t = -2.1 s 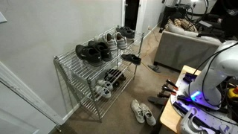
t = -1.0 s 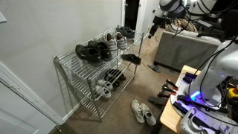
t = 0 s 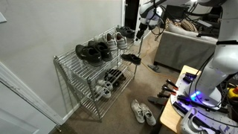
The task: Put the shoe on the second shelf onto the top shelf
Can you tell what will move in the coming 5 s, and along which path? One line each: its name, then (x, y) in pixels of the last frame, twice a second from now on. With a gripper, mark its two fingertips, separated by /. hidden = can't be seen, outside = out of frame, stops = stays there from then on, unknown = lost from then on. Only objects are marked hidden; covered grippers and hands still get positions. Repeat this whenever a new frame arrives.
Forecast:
gripper: (140, 39)/(137, 41) (139, 39)/(137, 41) (149, 45)/(147, 47) (153, 47)/(150, 51) (146, 47)/(144, 50) (145, 51)/(143, 53) (143, 52)/(141, 55) (142, 52)/(140, 54) (139, 51)/(136, 54) (139, 53)/(136, 55) (139, 54)/(135, 57)

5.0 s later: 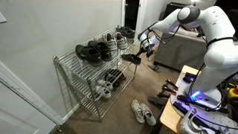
black lace-up shoe: (132, 59) (132, 58) (133, 58) (134, 58) (137, 58) (141, 51) (147, 51) (153, 47) (156, 41) (157, 34) (154, 29)
gripper: (139, 54)/(135, 57) (138, 56)/(135, 58) (137, 56)/(136, 56) (138, 56)/(138, 56) (142, 56)/(142, 57) (147, 48)/(146, 48) (152, 48)/(151, 48) (158, 43)/(158, 44) (165, 37)/(164, 38) (166, 29)/(165, 30) (159, 24)/(159, 25)

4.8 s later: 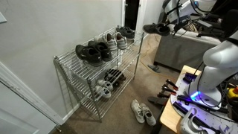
black lace-up shoe: (157, 29) (148, 30) (139, 30) (138, 30) (138, 31) (137, 32) (136, 32) stops
gripper: (164, 26)/(163, 26) (152, 22)/(151, 23) (145, 28)/(145, 28) (143, 30)/(143, 31) (142, 30)/(141, 30) (140, 31)/(139, 31) (139, 32)/(138, 32) (138, 33)/(137, 33) (138, 32)/(135, 34) (140, 29)/(136, 32) (148, 30)/(144, 33)

